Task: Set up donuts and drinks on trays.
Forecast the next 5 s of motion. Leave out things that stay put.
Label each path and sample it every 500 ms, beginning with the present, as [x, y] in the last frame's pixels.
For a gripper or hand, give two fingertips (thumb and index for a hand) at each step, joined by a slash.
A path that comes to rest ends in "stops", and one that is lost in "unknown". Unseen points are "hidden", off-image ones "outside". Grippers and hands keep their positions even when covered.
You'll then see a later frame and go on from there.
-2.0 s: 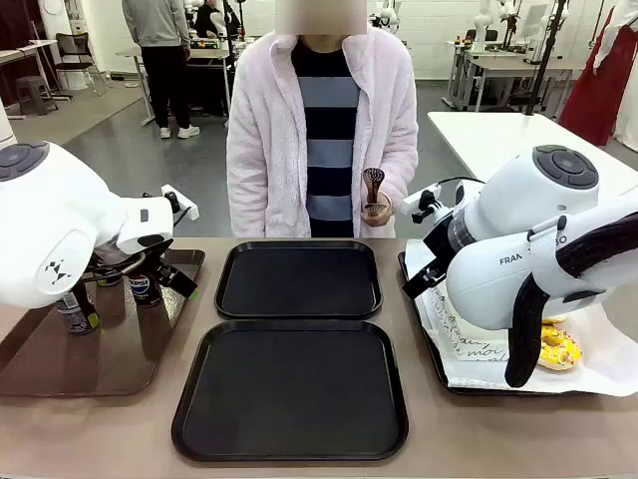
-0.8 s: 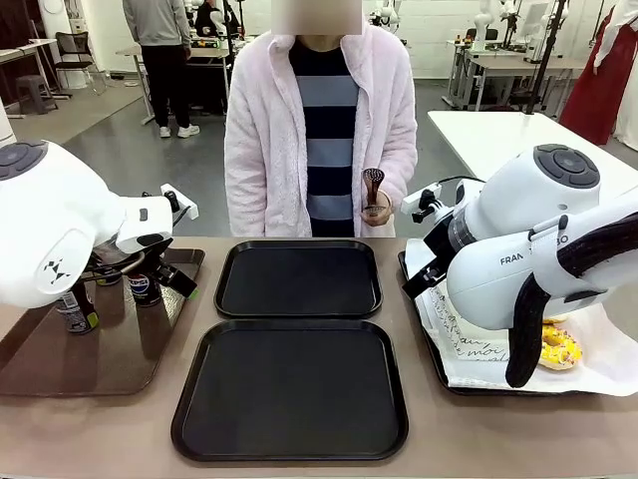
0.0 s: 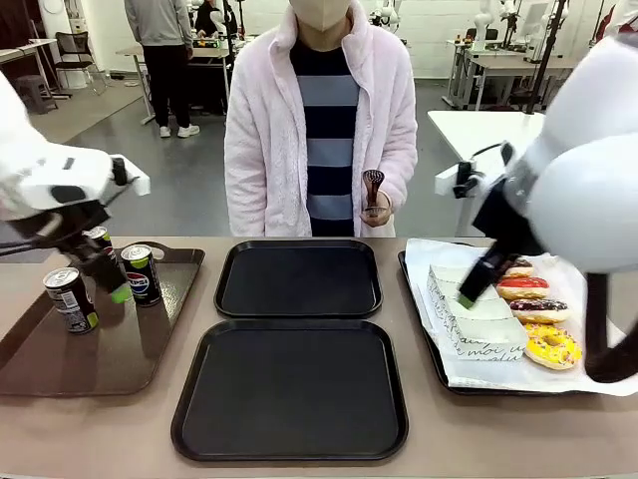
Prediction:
chocolate glazed donut: [508, 270] [508, 270] [508, 270] [508, 270] [508, 270] [508, 270] [508, 270] [508, 270] [508, 249] [498, 209] [450, 197]
white paper box with script: [461, 282] [461, 282] [461, 282] [461, 282] [461, 282] [461, 282] [461, 282] [461, 282] [461, 282] [460, 282] [423, 270]
hand on the left: outside outside outside outside outside outside outside outside [340, 218]/[336, 227] [418, 247]/[413, 258] [399, 250]/[395, 263]
hand on the right: [373, 203]/[363, 217] [373, 204]/[363, 217] [373, 205]/[363, 219] [374, 205]/[364, 219] [375, 206]/[366, 221] [387, 203]/[381, 219] [466, 202]/[478, 217] [523, 217]/[547, 226] [520, 215]/[541, 222] [503, 193]/[523, 203] [467, 184]/[482, 198]
robot's left gripper: [120, 298]/[89, 270] [122, 298]/[92, 270] [95, 233]/[70, 244] [19, 180]/[18, 225] outside outside stops
robot's right gripper: [499, 274]/[466, 304] [522, 274]/[489, 305] [577, 262]/[556, 244] outside outside outside stops

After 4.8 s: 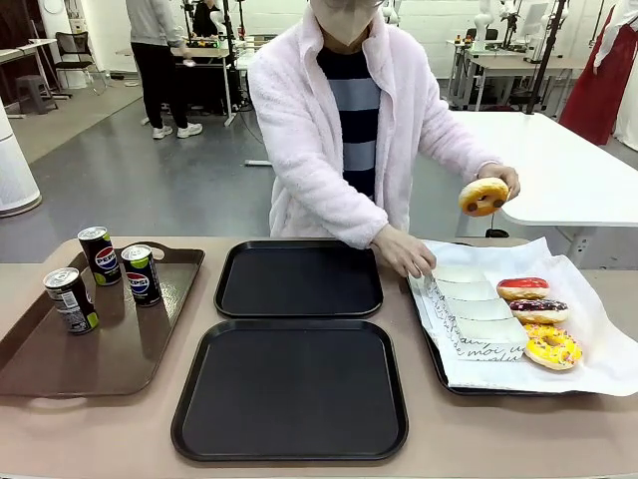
black Pepsi can: [71, 300] [71, 300] [71, 300] [71, 300] [71, 300] [71, 300] [71, 300] [72, 301] [71, 299] [60, 282] [47, 263]
chocolate glazed donut: [483, 197] [401, 197] [320, 211] [307, 228] [325, 322] [342, 384] [343, 397] stops
white paper box with script: [460, 281] [368, 253] [308, 233] [305, 241] [324, 339] [343, 398] [346, 407] stops
hand on the left: [435, 261]/[430, 273] [345, 233]/[344, 248] [286, 212]/[287, 231] [282, 216]/[282, 237] [297, 305]/[293, 337] [313, 366]/[310, 397] [264, 258]/[265, 273] [255, 219]/[257, 230] [259, 209]/[261, 220] [263, 208]/[265, 219] [280, 206]/[281, 217]
hand on the right: [488, 184]/[507, 198] [435, 185]/[444, 199] [381, 191]/[382, 204] [373, 199]/[373, 212] [376, 200]/[379, 217] [378, 204]/[381, 219] [372, 204]/[372, 221] [364, 207]/[362, 225] [371, 209]/[371, 226] [445, 216]/[461, 226] [520, 238]/[544, 243]
robot's left gripper: outside outside outside [20, 206]/outside [67, 246]/[15, 252] [87, 274]/[37, 277] [89, 284]/[39, 285] [77, 292]/[61, 293] [74, 293]/[63, 294] [67, 267]/[33, 268] [59, 253]/[22, 254]

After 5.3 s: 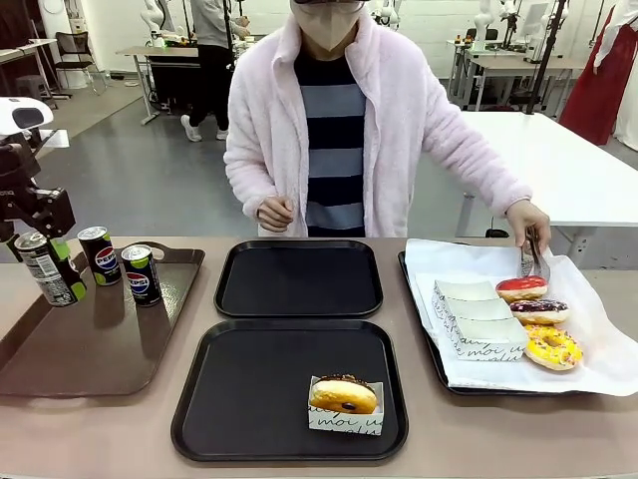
black Pepsi can: [50, 268] [74, 260] [153, 253] [216, 275] [243, 307] [239, 318] [235, 337] stops
red glazed donut: [521, 288] [511, 234] [473, 208] [422, 201] [340, 206] [308, 221] [325, 251] [344, 279] stops
white paper box with script: [468, 299] [468, 299] [468, 298] [380, 253] [303, 236] [307, 234] [324, 261] [341, 288] stops
hand on the left: [290, 208]/[291, 219] [375, 250]/[370, 261] [444, 278]/[439, 293] [360, 235]/[359, 253] [284, 218]/[285, 235] [285, 220]/[286, 234] [303, 248]/[305, 260] [302, 254]/[304, 265] [263, 221]/[265, 231] [249, 213]/[253, 223] [292, 221]/[294, 232]
hand on the right: [520, 243]/[542, 249] [493, 214]/[513, 220] [454, 198]/[475, 203] [429, 189]/[444, 204] [386, 197]/[390, 211] [372, 200]/[371, 212] [387, 197]/[387, 215] [387, 199]/[386, 215] [370, 205]/[366, 221] [362, 208]/[357, 224] [373, 205]/[370, 221]
robot's left gripper: [62, 257]/[26, 259] [84, 244]/[48, 244] [165, 246]/[130, 240] [235, 268]/[203, 260] [258, 302]/[228, 292] [252, 315]/[222, 305] [254, 335]/[214, 322] [258, 331]/[212, 315] [254, 313]/[203, 296] [216, 311]/[162, 292] [216, 312]/[162, 292]

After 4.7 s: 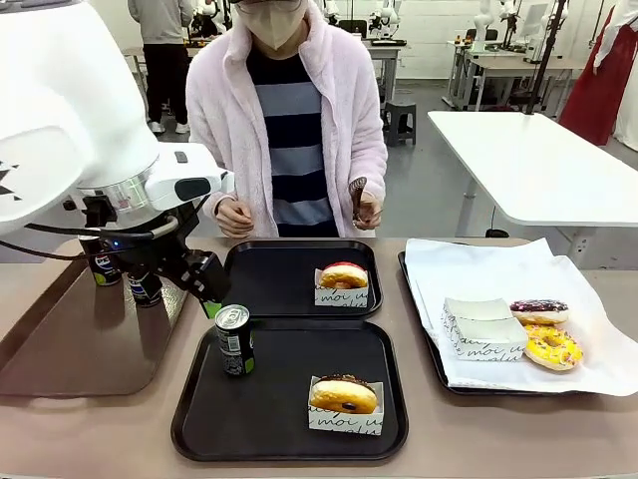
dark purple sprinkled donut: [539, 312] [539, 312] [539, 312] [539, 312] [539, 312] [539, 312] [539, 313] [516, 298] [406, 218] [320, 199] [299, 204]
white paper box with script: [478, 318] [478, 318] [478, 318] [447, 288] [357, 229] [278, 232] [284, 228] [293, 227] [302, 226] [302, 226] [299, 221]
hand on the left: [248, 213]/[252, 223] [322, 227]/[323, 239] [401, 260]/[397, 275] [423, 270]/[416, 288] [335, 215]/[332, 233] [259, 210]/[257, 228] [267, 207]/[264, 224] [275, 206]/[273, 223] [280, 209]/[283, 224] [279, 208]/[282, 224] [276, 204]/[279, 216]
hand on the right: [362, 208]/[358, 224] [380, 203]/[378, 219] [393, 199]/[395, 214] [401, 199]/[408, 215] [420, 207]/[433, 224] [490, 225]/[515, 239] [555, 245]/[586, 253] [545, 249]/[568, 258] [448, 196]/[459, 209] [374, 185]/[376, 196] [354, 187]/[354, 197]
robot's left gripper: [212, 312]/[158, 293] [214, 308]/[160, 290] [140, 209]/[83, 211] [134, 204]/[82, 212] [132, 198]/[79, 206] [140, 219]/[89, 223] [152, 235]/[104, 236] [162, 250]/[115, 249] [159, 264]/[114, 263] [142, 272]/[136, 272] [145, 268]/[133, 268]

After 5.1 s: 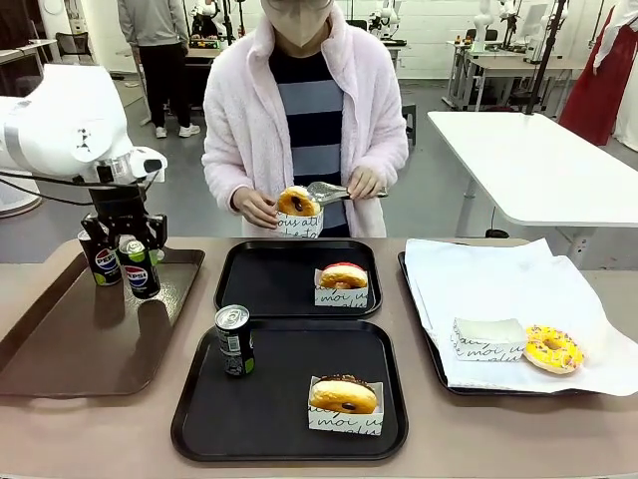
black Pepsi can: [139, 268] [119, 230] [124, 231] [122, 241] [109, 263] [95, 284] [100, 288] [135, 266] [169, 243] [193, 236] [195, 248]
dark purple sprinkled donut: [298, 206] [295, 204] [311, 231] [324, 260] [335, 290] [346, 320] [352, 338] stops
white paper box with script: [299, 220] [296, 213] [312, 244] [326, 275] [335, 303] [344, 331] [349, 348] stops
white paper box with script: [488, 339] [488, 339] [488, 339] [488, 339] [488, 339] [488, 339] [488, 339] [488, 339] [488, 339] [482, 308] [376, 251]
hand on the left: [275, 203]/[278, 215] [272, 201]/[276, 213] [285, 228]/[289, 244] [290, 239]/[293, 256] [281, 225]/[283, 238] [272, 212]/[273, 221] [296, 219]/[295, 228] [369, 259]/[365, 271] [442, 298]/[436, 314] [464, 301]/[456, 315] [353, 249]/[354, 263]
hand on the right: [352, 188]/[353, 198] [356, 189]/[353, 204] [369, 190]/[365, 207] [374, 193]/[369, 210] [366, 196]/[361, 213] [358, 199]/[353, 215] [359, 199]/[355, 215] [375, 196]/[374, 212] [391, 193]/[393, 209] [406, 193]/[410, 209] [446, 203]/[460, 217]
robot's left gripper: [152, 262]/[124, 261] [133, 223]/[99, 223] [135, 231]/[101, 231] [163, 219]/[130, 218] [196, 233]/[167, 229] [90, 293]/[63, 284] [95, 294]/[68, 286] [124, 271]/[99, 260] [182, 234]/[159, 224] [203, 233]/[181, 225] [216, 241]/[195, 233]

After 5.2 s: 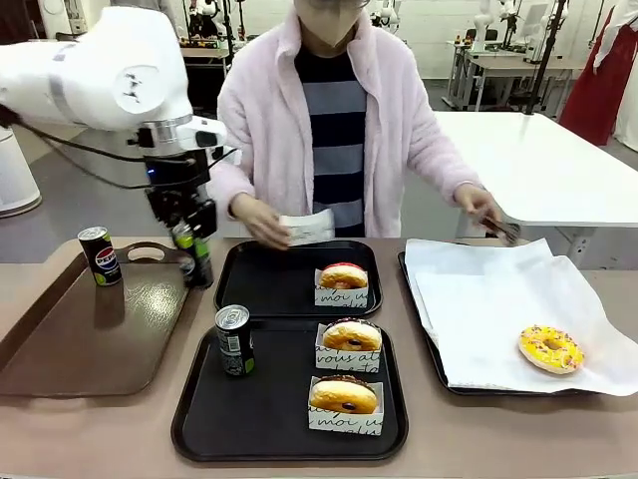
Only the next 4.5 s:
black Pepsi can: [192, 255] [133, 322] [121, 338] [137, 299] [157, 249] [173, 231] [194, 216] [213, 222] [231, 233] [249, 244]
yellow sprinkled donut: [551, 349] [551, 349] [535, 325] [438, 268] [323, 204] [312, 217] [338, 245] [343, 250] stops
white paper box with script: [307, 228] [290, 215] [287, 213] [292, 210] [299, 205] [314, 226] [337, 252] [342, 257] stops
hand on the left: [282, 221]/[288, 236] [267, 203]/[272, 220] [265, 199]/[269, 217] [269, 197]/[274, 211] [274, 194]/[280, 205] [288, 212]/[292, 224] [307, 233]/[310, 246] [300, 228]/[300, 240] [285, 216]/[285, 226] [271, 204]/[269, 213]
hand on the right: [469, 209]/[489, 222] [502, 255]/[528, 267] [505, 264]/[530, 273] [448, 232]/[462, 240] [377, 191]/[379, 201] [383, 183]/[381, 194] [393, 184]/[390, 199] [386, 186]/[383, 201] [375, 187]/[372, 202] [364, 189]/[361, 204]
robot's left gripper: [200, 256]/[180, 247] [121, 342]/[107, 323] [126, 340]/[110, 321] [153, 263]/[134, 248] [168, 237]/[148, 225] [169, 240]/[150, 227] [199, 217]/[181, 207] [222, 212]/[205, 202] [239, 235]/[224, 225] [256, 246]/[241, 235]

